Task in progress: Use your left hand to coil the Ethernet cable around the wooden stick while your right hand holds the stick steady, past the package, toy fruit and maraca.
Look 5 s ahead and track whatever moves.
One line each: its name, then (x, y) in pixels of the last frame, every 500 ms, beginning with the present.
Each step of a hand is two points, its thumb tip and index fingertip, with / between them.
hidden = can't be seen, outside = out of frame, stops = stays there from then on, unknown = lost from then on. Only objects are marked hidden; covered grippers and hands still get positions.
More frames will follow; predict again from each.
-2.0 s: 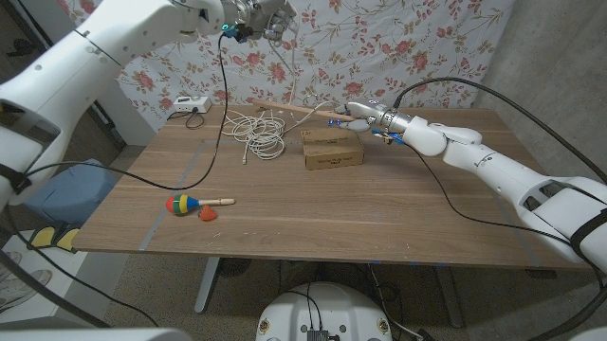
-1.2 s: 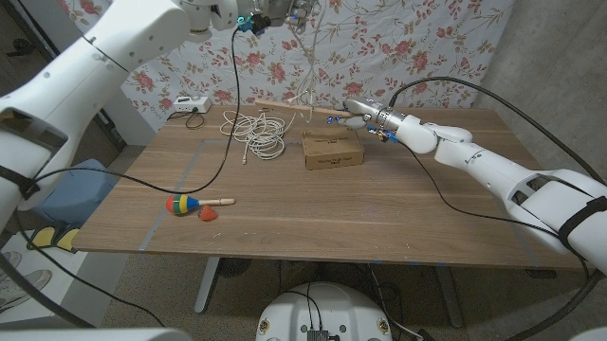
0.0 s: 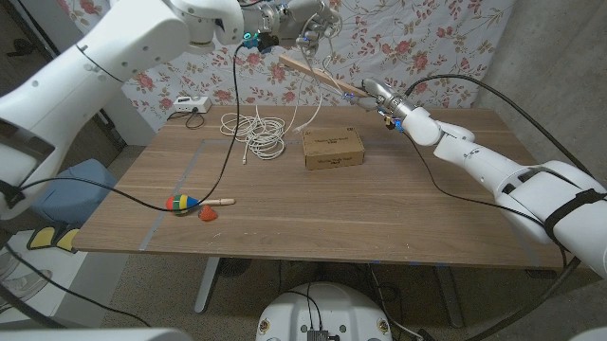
wooden stick: (326, 79) (340, 68) (349, 61) (366, 44) (385, 35) (377, 33) (370, 34) (339, 40) (306, 66) (291, 100) (283, 123)
left robot hand: (336, 23)/(329, 29) (332, 30)/(324, 37) (309, 36)/(304, 43) (288, 51)/(283, 58) (278, 52)/(273, 60) (259, 43)/(254, 51) (247, 38)/(242, 46) (252, 30)/(251, 38) (260, 19)/(258, 27) (274, 9)/(272, 18) (287, 1)/(286, 9)
right robot hand: (354, 86)/(345, 96) (365, 77)/(355, 87) (376, 73)/(364, 83) (392, 66)/(376, 73) (404, 59)/(385, 62) (396, 56)/(375, 62) (391, 55)/(368, 62) (374, 62)/(353, 74) (352, 76)/(336, 94) (333, 98)/(323, 117) (322, 115)/(316, 134)

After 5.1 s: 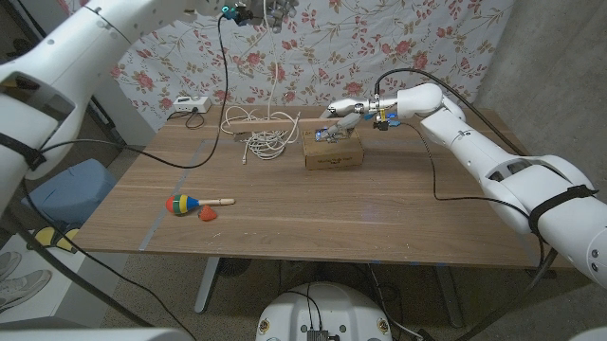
wooden stick: (284, 124) (289, 116) (299, 98) (311, 88) (324, 75) (334, 61) (343, 49) (345, 47) stops
left robot hand: (290, 0)/(289, 7) (306, 0)/(305, 9) (318, 2)/(316, 11) (321, 7)/(320, 17) (318, 22)/(317, 33) (315, 40)/(314, 50) (316, 52)/(313, 61) (326, 49)/(312, 60) (333, 77)/(320, 61) (316, 123)/(312, 104) (286, 63)/(281, 73)
right robot hand: (322, 117)/(317, 136) (326, 111)/(318, 131) (336, 100)/(324, 117) (344, 92)/(330, 108) (354, 82)/(339, 95) (364, 74)/(346, 85) (372, 67)/(352, 77) stops

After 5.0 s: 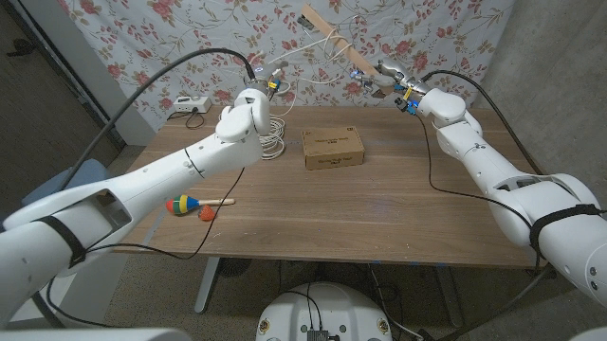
white Ethernet cable: (267, 121) (267, 119) (266, 119) (265, 119) (264, 119) (263, 121) (263, 126) (263, 138) (263, 137) (266, 133) (267, 132)
wooden stick: (343, 44) (339, 45) (336, 45) (335, 45) (330, 51) (317, 73) (309, 105) (314, 117) (322, 117) (334, 118) (340, 115)
left robot hand: (286, 63)/(281, 73) (267, 4)/(258, 0) outside outside outside (277, 34)/(277, 0) (272, 50)/(272, 0) (275, 64)/(267, 3) (276, 65)/(267, 9) (276, 64)/(269, 7) (277, 61)/(270, 4)
right robot hand: (373, 65)/(352, 74) (370, 65)/(350, 74) (367, 65)/(347, 73) (365, 65)/(345, 72) (359, 65)/(340, 75) (349, 76)/(333, 90) (341, 94)/(333, 114) (345, 106)/(340, 126) (348, 107)/(344, 127) (345, 108)/(342, 124) (345, 96)/(336, 107)

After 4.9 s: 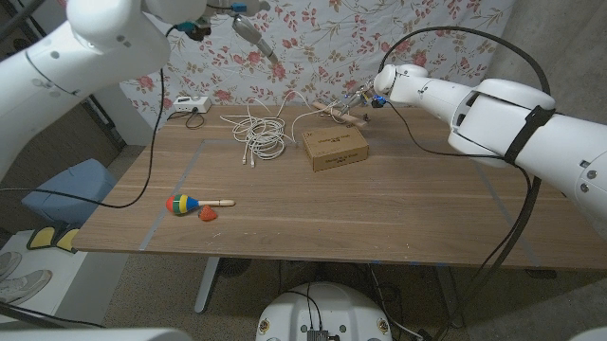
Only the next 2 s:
left robot hand: (277, 63)/(269, 5) (279, 56)/(272, 0) (288, 41)/(278, 0) (281, 29)/(265, 0) (254, 26)/(247, 10)
right robot hand: (345, 99)/(336, 110) (345, 84)/(335, 95) (342, 61)/(347, 69) (355, 36)/(352, 49) (377, 31)/(365, 44)

